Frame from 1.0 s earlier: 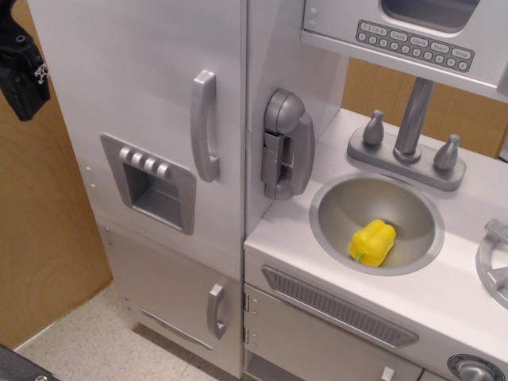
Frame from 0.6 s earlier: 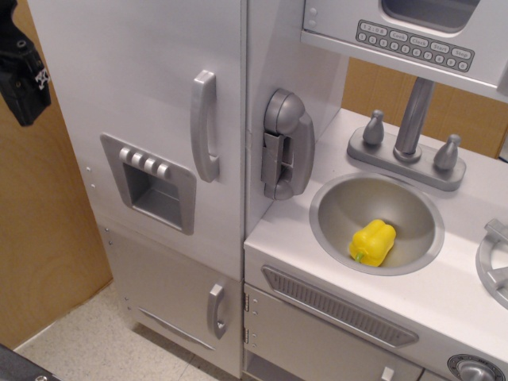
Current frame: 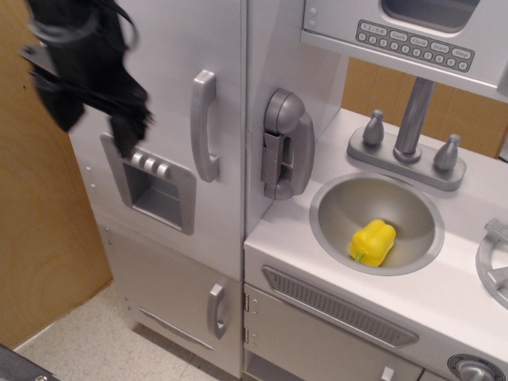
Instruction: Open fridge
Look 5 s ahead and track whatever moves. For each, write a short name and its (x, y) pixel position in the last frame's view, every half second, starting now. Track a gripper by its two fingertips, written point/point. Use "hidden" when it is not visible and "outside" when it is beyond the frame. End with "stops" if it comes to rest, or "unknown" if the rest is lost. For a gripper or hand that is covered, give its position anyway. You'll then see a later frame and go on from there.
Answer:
silver fridge door with ice dispenser: (149, 125) (149, 125) (149, 125) (149, 126) (148, 128) (122, 147) (86, 171) (103, 154) (106, 151) (98, 155) (58, 186)
black robot gripper: (66, 131)/(125, 157) (117, 135)/(170, 160) (150, 107)/(201, 129) (163, 114)/(201, 130) (180, 121)/(198, 129) (105, 149)/(127, 160) (0, 167)/(48, 197) (86, 203)/(148, 241) (168, 186)/(236, 216) (142, 153)/(206, 178) (67, 129)/(131, 150)

